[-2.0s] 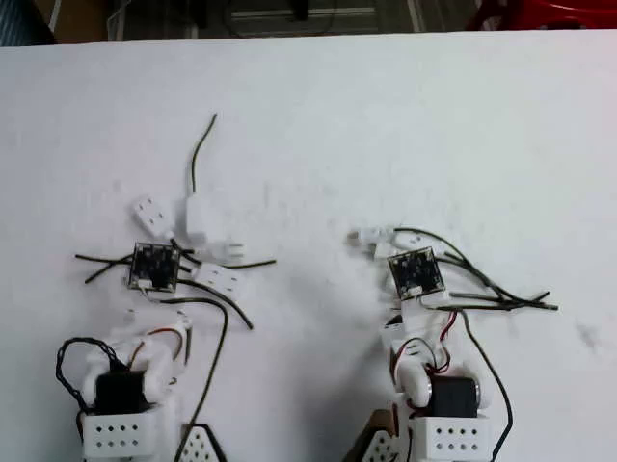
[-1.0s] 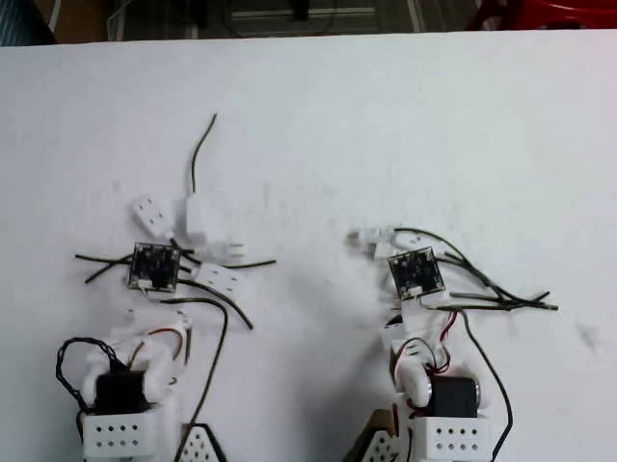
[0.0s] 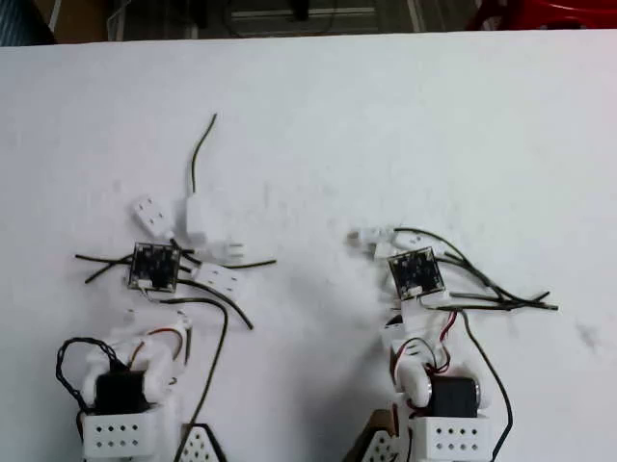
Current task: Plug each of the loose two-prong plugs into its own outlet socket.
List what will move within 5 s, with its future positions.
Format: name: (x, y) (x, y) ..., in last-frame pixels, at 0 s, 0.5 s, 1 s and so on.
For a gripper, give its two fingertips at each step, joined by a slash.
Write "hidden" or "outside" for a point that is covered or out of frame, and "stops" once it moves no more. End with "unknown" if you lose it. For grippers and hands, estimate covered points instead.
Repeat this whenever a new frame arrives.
left gripper: (154, 323)/(164, 324) (154, 323)/(164, 324) (154, 323)/(164, 324) (154, 323)/(164, 324) (154, 323)/(164, 324) (154, 323)/(164, 324) (154, 323)/(164, 324) (154, 323)/(164, 324) (131, 335)/(140, 335) (94, 355)/(101, 352) (56, 375)/(62, 369)
right gripper: (397, 318)/(408, 315) (397, 318)/(408, 315) (397, 318)/(408, 315) (397, 318)/(408, 315) (395, 317)/(407, 314) (388, 291)/(401, 287) (379, 243)/(405, 232) (361, 226)/(392, 213) (323, 241)/(350, 224) (276, 264)/(295, 241) (229, 286)/(240, 258)

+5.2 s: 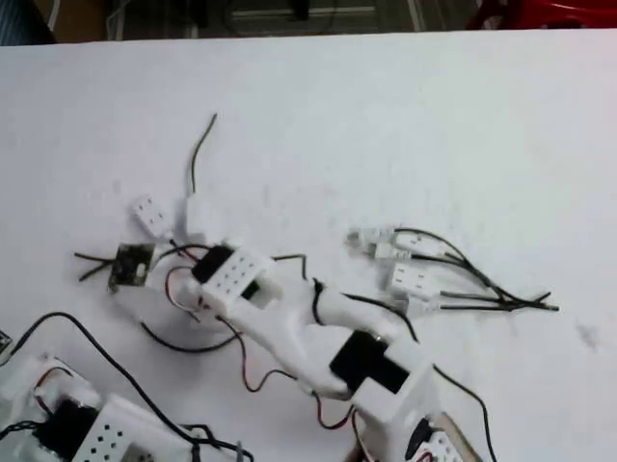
white outlet socket with black cord: (157, 224) (161, 218) (165, 212) (168, 207) stops
white outlet socket with black cord: (197, 210) (199, 203) (201, 195) (202, 190) stops
white two-prong plug with black cord: (205, 250) (209, 243) (212, 236) (215, 230) stops
left gripper: (40, 383)/(46, 376) (40, 383)/(46, 376) (40, 383)/(46, 376) (40, 383)/(46, 376) (39, 382)/(45, 375) (35, 360)/(45, 354) (71, 281)/(96, 281) (172, 223)/(212, 238) (243, 204)/(279, 226) (294, 211)/(314, 234) (344, 219)/(349, 241)
right gripper: (210, 295)/(218, 265) (239, 270)/(254, 253) (269, 245)/(289, 241) (293, 210)/(321, 216) (335, 152)/(368, 151) (481, 163)/(511, 169) (493, 246)/(517, 258) (497, 294)/(517, 309) (498, 315)/(517, 331) stops

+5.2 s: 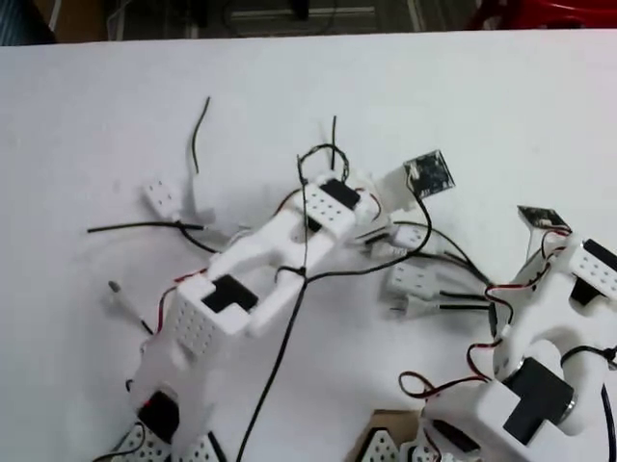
white two-prong plug with curved black cord: (382, 231) (357, 242) (333, 253) (304, 278) (313, 274) (308, 280) (306, 280) (308, 277) (323, 268) (337, 231) (284, 188)
white two-prong plug with straight black cord: (427, 307) (427, 307) (427, 307) (427, 307) (427, 307) (427, 307) (427, 307) (427, 307) (429, 308) (435, 314) (438, 318)
left gripper: (364, 221)/(362, 244) (340, 234)/(340, 252) (316, 246)/(317, 261) (290, 271)/(292, 284) (299, 267)/(300, 279) (292, 275)/(294, 288) (290, 275)/(293, 288) (291, 273)/(295, 286) (305, 264)/(309, 276) (316, 229)/(324, 239) (272, 182)/(288, 189)
right gripper: (495, 319)/(514, 335) (495, 319)/(514, 336) (495, 320)/(515, 337) (496, 320)/(515, 337) (498, 320)/(518, 336) (496, 322)/(515, 339) (492, 324)/(512, 340) (490, 324)/(509, 341) (490, 324)/(509, 341) (490, 324)/(509, 341) (464, 320)/(487, 333)

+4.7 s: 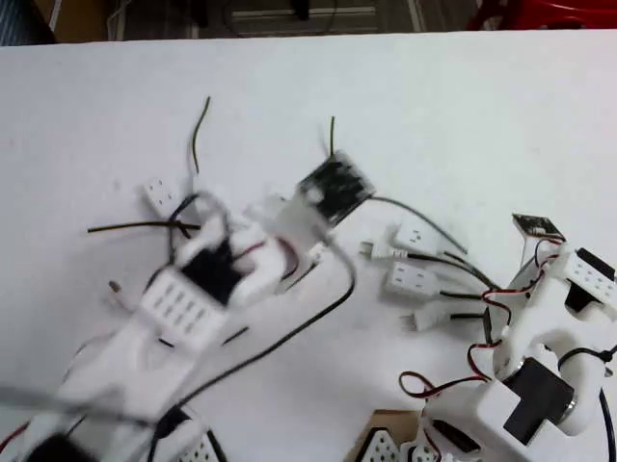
white two-prong plug with curved black cord: (342, 208) (245, 175) (200, 163) (186, 162) (165, 162) (154, 163) (150, 166) (147, 167) (149, 163) (153, 161) (192, 180)
left gripper: (319, 209)/(330, 218) (241, 165)/(260, 169) (194, 157)/(215, 155) (193, 158)/(216, 156) (179, 156)/(188, 151) (169, 156)/(172, 149) (162, 155)/(164, 148) (156, 155)/(157, 147) (155, 156)/(156, 147) (158, 155)/(160, 147) (196, 164)/(202, 160)
right gripper: (490, 324)/(509, 341) (447, 318)/(472, 328) (413, 275)/(443, 277) (369, 259)/(401, 252) (311, 247)/(341, 232) (269, 227)/(298, 208) (238, 202)/(266, 184) (213, 182)/(240, 163) (210, 179)/(237, 160) (212, 175)/(239, 156) (350, 160)/(381, 153)

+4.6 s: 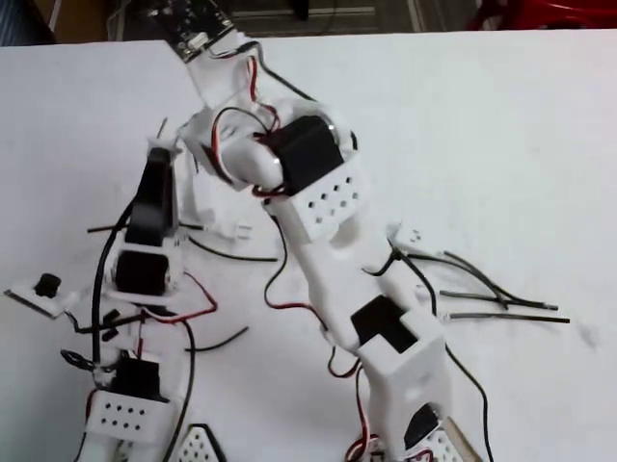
white outlet socket with black cord: hidden hidden (309, 223) (309, 223) (309, 223) (309, 223) (309, 223) (309, 223) hidden (288, 220) (285, 221)
white two-prong plug with curved black cord: (154, 161) (202, 185) (245, 218) (265, 242) (238, 228) (177, 210) (133, 208) (106, 217) stops
left gripper: (159, 155)/(161, 147) (205, 166)/(212, 163) (247, 194)/(259, 195) (266, 221)/(281, 225) (234, 213)/(249, 218) (165, 207)/(178, 213) (121, 209)/(133, 217) (98, 217)/(109, 225) stops
right gripper: (213, 174)/(240, 155) (385, 157)/(417, 153) (500, 176)/(533, 183) (519, 240)/(548, 250) (486, 262)/(514, 270) (401, 249)/(431, 248) (339, 232)/(370, 232) (300, 217)/(332, 224) (290, 220)/(318, 229) (277, 219)/(306, 227) (268, 225)/(296, 227)

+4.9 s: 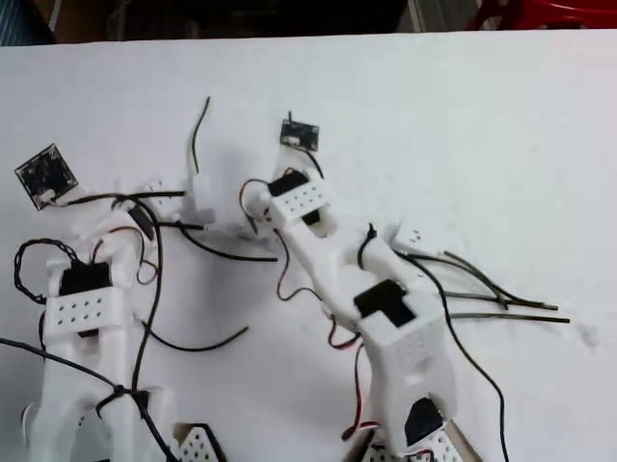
white outlet socket with black cord: (286, 219) (278, 227) (270, 235) stops
white two-prong plug with curved black cord: (107, 219) (107, 219) (107, 219) (136, 212) (173, 203) (210, 193) (312, 198) (311, 205) (305, 200) (306, 206) (306, 211)
white outlet socket with black cord: (202, 190) (196, 194) (189, 198) stops
white two-prong plug with black cord: (215, 230) (213, 234) (211, 238) stops
left gripper: (99, 219)/(110, 228) (99, 219)/(110, 228) (99, 219)/(110, 228) (126, 213)/(137, 222) (159, 204)/(170, 213) (193, 195)/(203, 205) (295, 197)/(303, 207) (295, 205)/(303, 215) (288, 202)/(296, 212) (290, 207)/(298, 216) (290, 212)/(298, 221)
right gripper: (268, 223)/(298, 228) (267, 233)/(290, 225) (265, 243)/(282, 221) (320, 241)/(335, 219) (388, 237)/(403, 217) (456, 233)/(471, 215) (513, 296)/(529, 282) (519, 308)/(535, 294) stops

